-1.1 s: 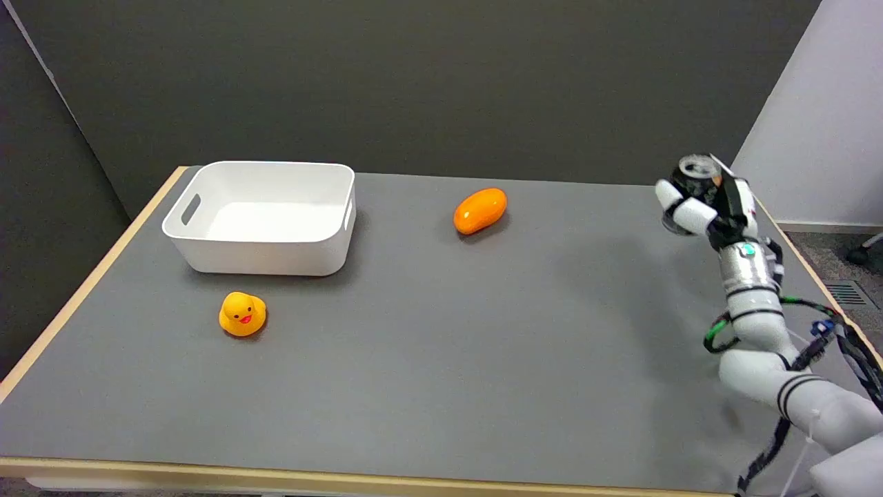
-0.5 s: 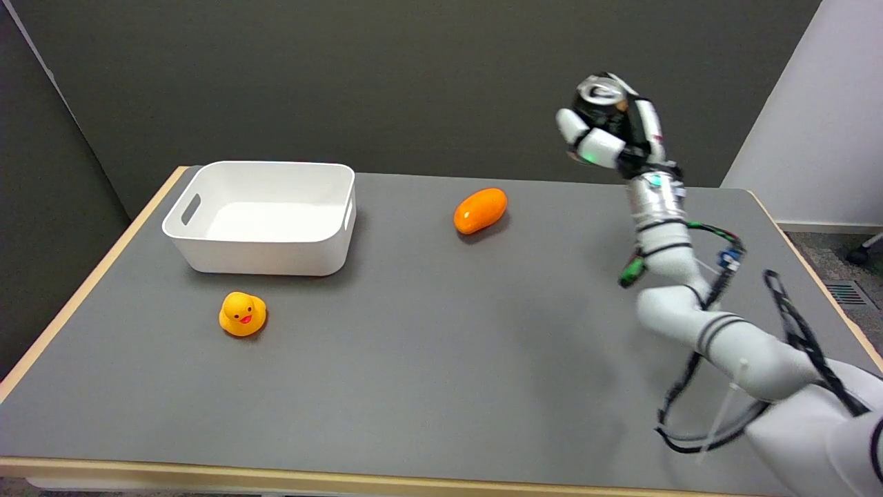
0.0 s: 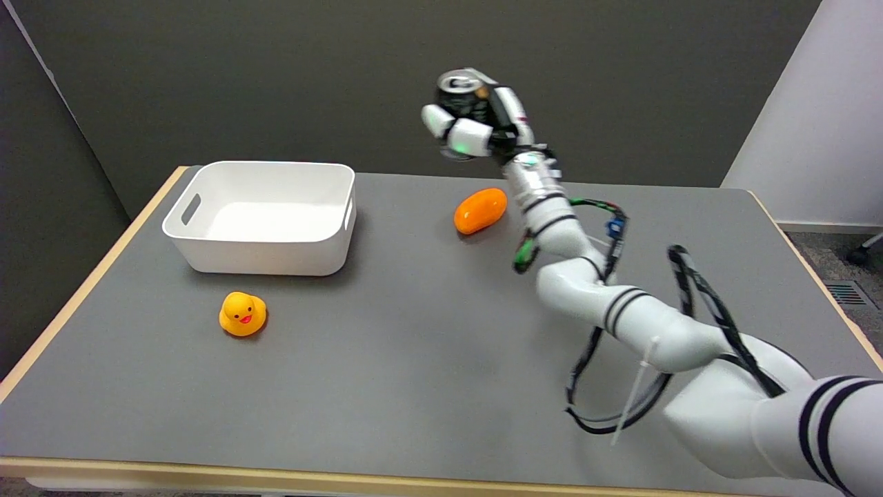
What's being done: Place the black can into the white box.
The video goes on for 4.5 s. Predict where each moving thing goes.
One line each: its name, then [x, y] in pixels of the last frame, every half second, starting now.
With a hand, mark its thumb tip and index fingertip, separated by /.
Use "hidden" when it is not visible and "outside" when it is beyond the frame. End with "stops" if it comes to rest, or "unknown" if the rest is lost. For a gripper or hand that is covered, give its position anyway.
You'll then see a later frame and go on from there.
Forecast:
black can: [461, 116] [356, 149] [270, 182] [263, 201] [262, 171] [264, 156] [285, 154] stops
white robot hand: [428, 110]/[444, 86] [320, 154]/[333, 119] [233, 195]/[243, 153] [228, 215]/[237, 173] [224, 186]/[235, 142] [227, 172]/[236, 127] [249, 169]/[258, 126] [254, 162]/[270, 118] [255, 155]/[280, 109] [255, 149]/[288, 102]

